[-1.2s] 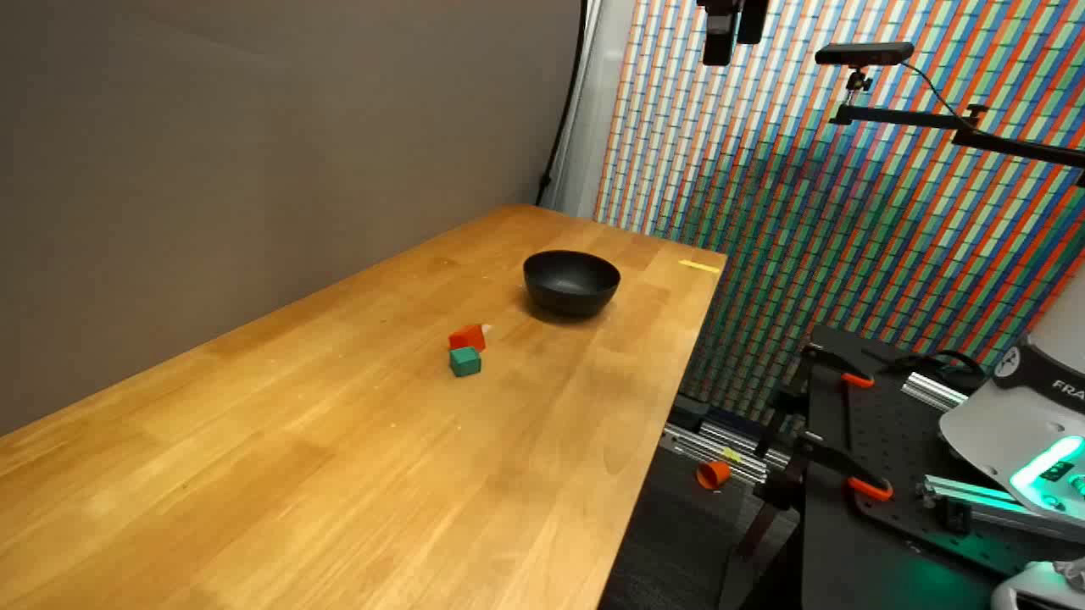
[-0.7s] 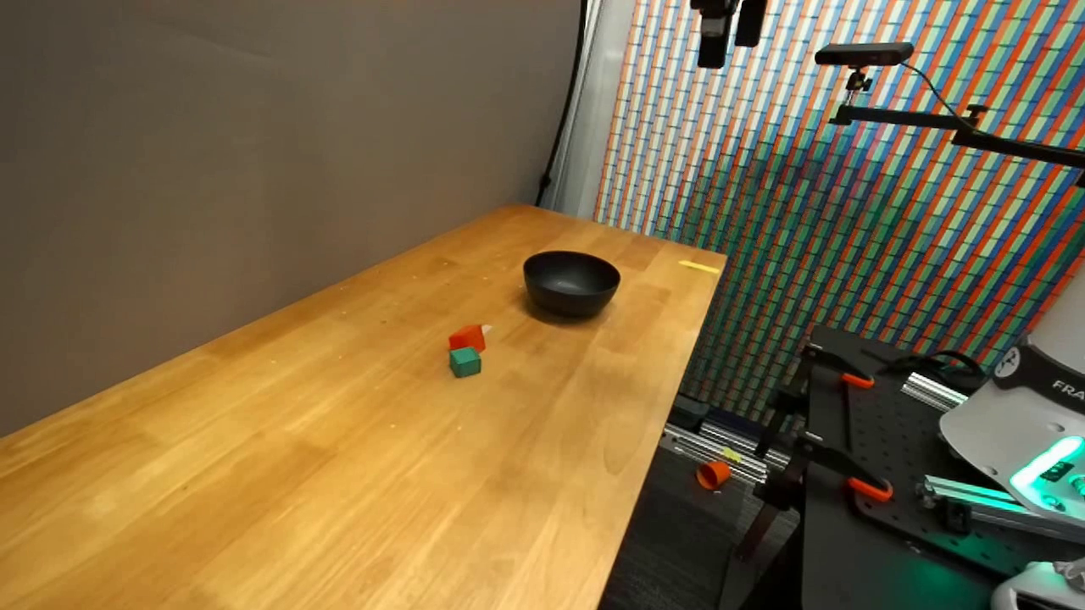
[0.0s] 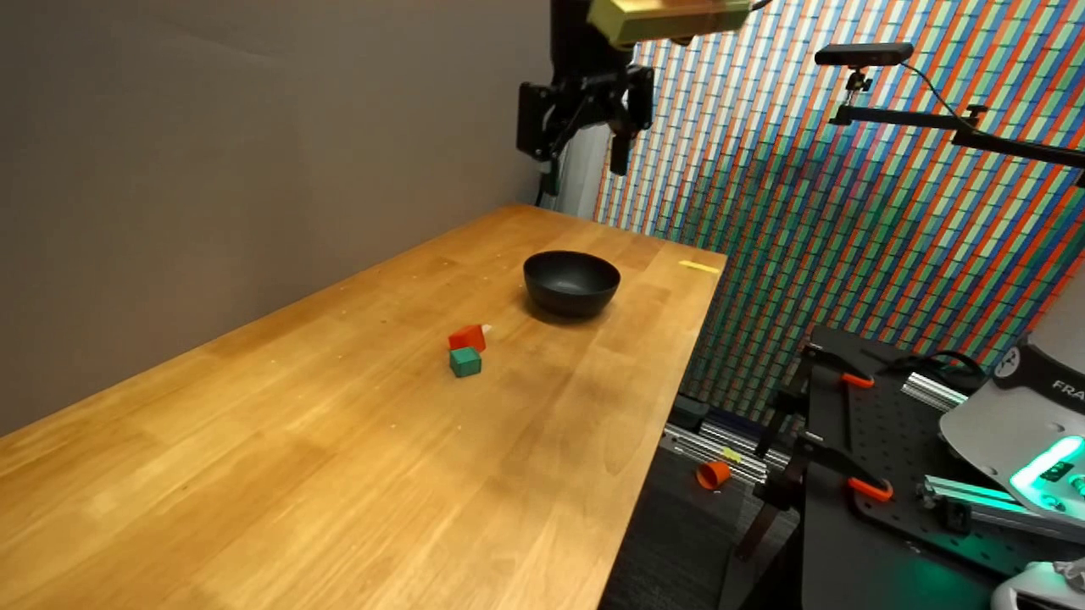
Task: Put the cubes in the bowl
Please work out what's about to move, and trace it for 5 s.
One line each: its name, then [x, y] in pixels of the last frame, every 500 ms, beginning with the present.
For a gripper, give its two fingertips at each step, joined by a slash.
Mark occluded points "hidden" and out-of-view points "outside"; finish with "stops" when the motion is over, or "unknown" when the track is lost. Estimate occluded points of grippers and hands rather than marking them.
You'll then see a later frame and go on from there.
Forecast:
red cube: [468, 341] [468, 341] [468, 341] [468, 341] [470, 339] [474, 336] [481, 328] [513, 274] [553, 203] [581, 265] [581, 291]
gripper: [614, 171]/[552, 190] [531, 240]/[471, 254] [510, 289]/[456, 299] [500, 322]/[451, 336] [500, 334]/[457, 352] [493, 320]/[454, 337] [485, 329]/[465, 338] [491, 243]/[467, 250] [558, 198]/[536, 207] [593, 235]/[568, 245] [559, 259]/[508, 270]

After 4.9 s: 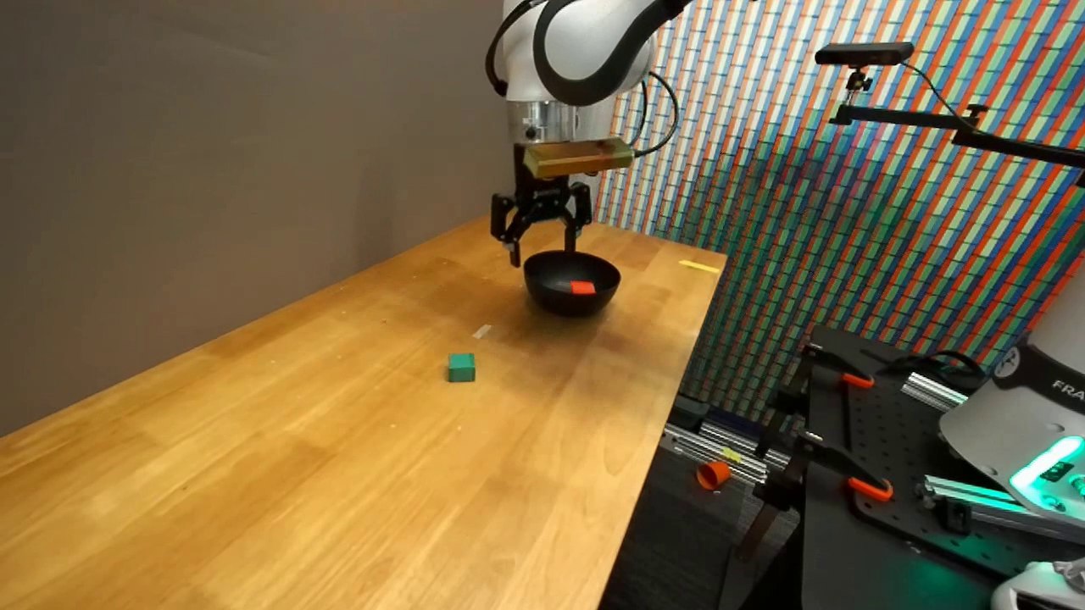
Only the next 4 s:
green cube: [461, 366] [461, 366] [461, 366] [463, 362] [496, 306] [528, 255] [545, 264] [562, 274] [575, 281]
gripper: [569, 253]/[519, 265] [522, 309]/[459, 318] [512, 358]/[451, 373] [494, 357]/[445, 368] [498, 360]/[472, 367] [538, 246]/[517, 253] [576, 218]/[542, 229] [579, 217]/[526, 232] [627, 176]/[577, 189]

